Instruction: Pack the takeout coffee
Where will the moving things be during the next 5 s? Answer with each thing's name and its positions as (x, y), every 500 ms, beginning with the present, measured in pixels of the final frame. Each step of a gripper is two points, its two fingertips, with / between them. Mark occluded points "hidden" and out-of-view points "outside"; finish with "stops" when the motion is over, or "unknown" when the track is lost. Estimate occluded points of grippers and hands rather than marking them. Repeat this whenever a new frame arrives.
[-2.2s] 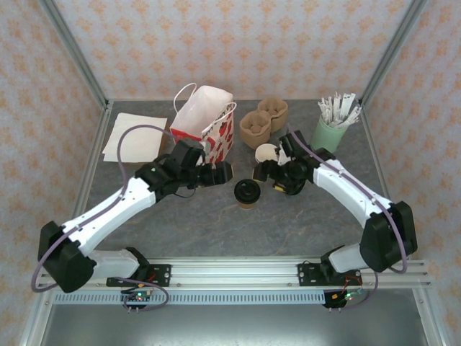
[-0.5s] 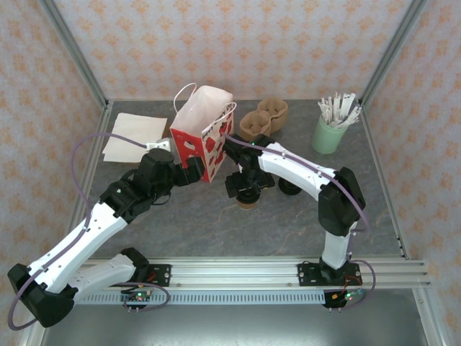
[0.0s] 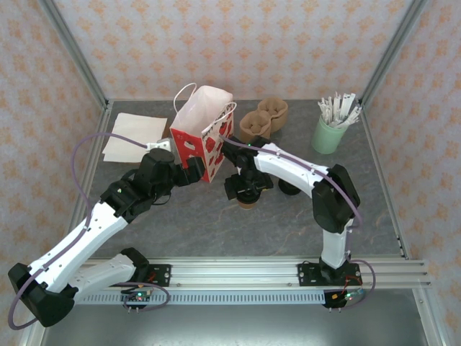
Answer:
brown coffee cup with black lid: (247, 194) (248, 194) (267, 197) (306, 196) (316, 190) stops
robot's left gripper: (173, 168)/(199, 162) (173, 169)/(199, 163) (173, 169)/(199, 163) (174, 169)/(200, 164) (173, 169)/(200, 164) (185, 169)/(210, 165) (248, 173)/(264, 172) (293, 180)/(303, 178) (303, 185)/(310, 183) stops
robot's right gripper: (236, 197)/(261, 190) (237, 197)/(259, 190) (255, 199)/(278, 195) (297, 193)/(320, 198) (307, 186)/(329, 192) (305, 184)/(331, 191) (322, 175)/(342, 187) (328, 181)/(337, 192) (327, 183)/(334, 193) stops

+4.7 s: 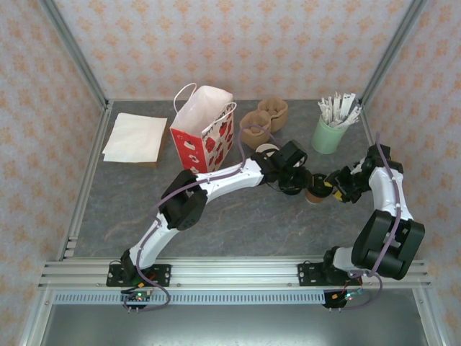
robot's right gripper: (326, 185)/(333, 194) (327, 185)/(332, 192) (327, 186)/(332, 192) (328, 187)/(332, 192) (328, 186)/(332, 192) (328, 186)/(332, 191) (327, 183)/(333, 189) (331, 176)/(341, 186) (329, 176)/(338, 186) stops

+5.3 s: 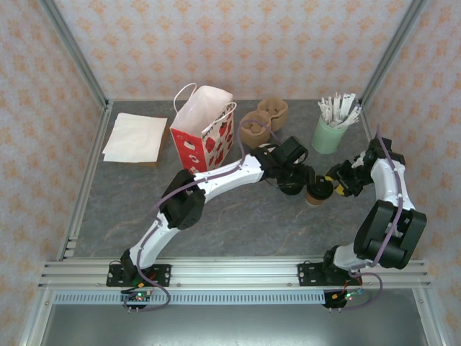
robot's left gripper: (297, 183)/(311, 181) (304, 178)/(318, 176) (303, 184)/(313, 183) (303, 185)/(312, 184) (303, 185)/(312, 184) (303, 185)/(312, 184) (300, 186)/(313, 185) (296, 178)/(311, 178) (251, 130)/(270, 130) (156, 106)/(181, 101) (164, 111)/(188, 110)
robot's right gripper: (327, 179)/(334, 188) (327, 180)/(334, 189) (327, 181)/(333, 189) (326, 182)/(333, 190) (326, 183)/(332, 190) (325, 181)/(332, 189) (333, 171)/(342, 181) (332, 170)/(342, 181) (320, 159)/(331, 168) (314, 158)/(325, 167) (314, 158)/(325, 167)

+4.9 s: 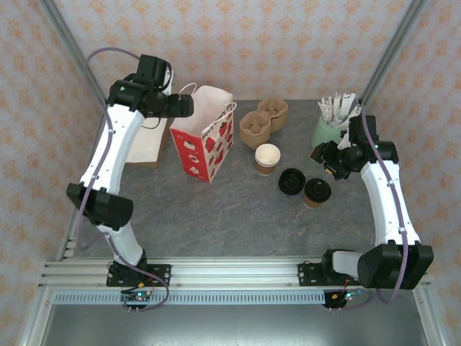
red and white paper bag: (204, 133) (204, 133) (200, 130) (211, 149) (215, 156) stops
robot's left gripper: (163, 109)/(187, 108) (173, 111)/(184, 111) (180, 117)/(180, 117) (190, 142)/(190, 142) (189, 148)/(201, 145) (183, 143)/(208, 137) (160, 128)/(189, 122) (139, 137)/(169, 130) (142, 137)/(173, 131) stops
robot's right gripper: (314, 158)/(325, 167) (314, 159)/(324, 168) (314, 160)/(324, 168) (310, 160)/(320, 169) (306, 161)/(317, 169) (305, 155)/(316, 163) (280, 120)/(292, 123) (264, 113)/(276, 111) (258, 114)/(272, 109) (257, 114)/(269, 109) (257, 117)/(266, 113)

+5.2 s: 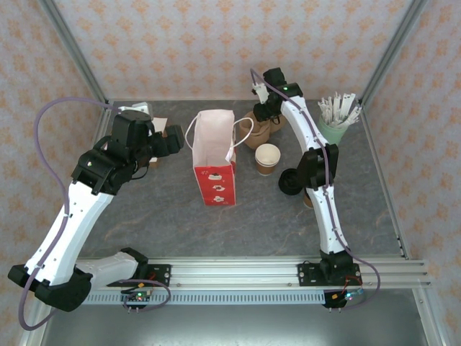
brown pulp cup carrier: (263, 120) (263, 119) (264, 117) (264, 115) (263, 119) (263, 123) (263, 123) (265, 115) (267, 106) (247, 108) (227, 111)
robot's left gripper: (145, 137)/(176, 132) (145, 138)/(176, 132) (149, 138)/(178, 130) (151, 139)/(180, 131) (153, 139)/(182, 132) (154, 138)/(183, 131) (154, 138)/(183, 131) (154, 138)/(183, 131) (156, 139)/(184, 131) (164, 136)/(189, 127) (179, 132)/(198, 127)
robot's right gripper: (258, 116)/(265, 113) (259, 116)/(264, 113) (260, 113)/(265, 110) (260, 110)/(266, 107) (259, 114)/(265, 111) (259, 121)/(265, 117) (259, 120)/(265, 115) (260, 118)/(266, 113) (263, 100)/(269, 95) (265, 75)/(272, 69) (231, 92)/(235, 87)

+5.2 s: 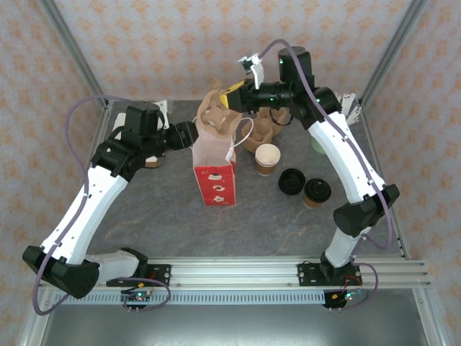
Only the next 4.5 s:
brown pulp cup carrier: (219, 112) (216, 119) (213, 127) (213, 138) (216, 146) (217, 152) stops
robot's left gripper: (180, 134)/(195, 130) (181, 133)/(188, 131) (181, 133)/(187, 131) (183, 132)/(188, 130) (182, 131)/(187, 129) (185, 130)/(189, 129) (185, 133)/(185, 133) (185, 134)/(185, 134) stops
robot's right gripper: (221, 99)/(225, 95) (215, 110)/(218, 108) (214, 118)/(218, 116) (212, 127)/(216, 124) (214, 142)/(218, 136) (212, 152)/(214, 145) (216, 156)/(218, 149) (217, 158)/(219, 151) (211, 155)/(212, 148) (210, 156)/(212, 149)

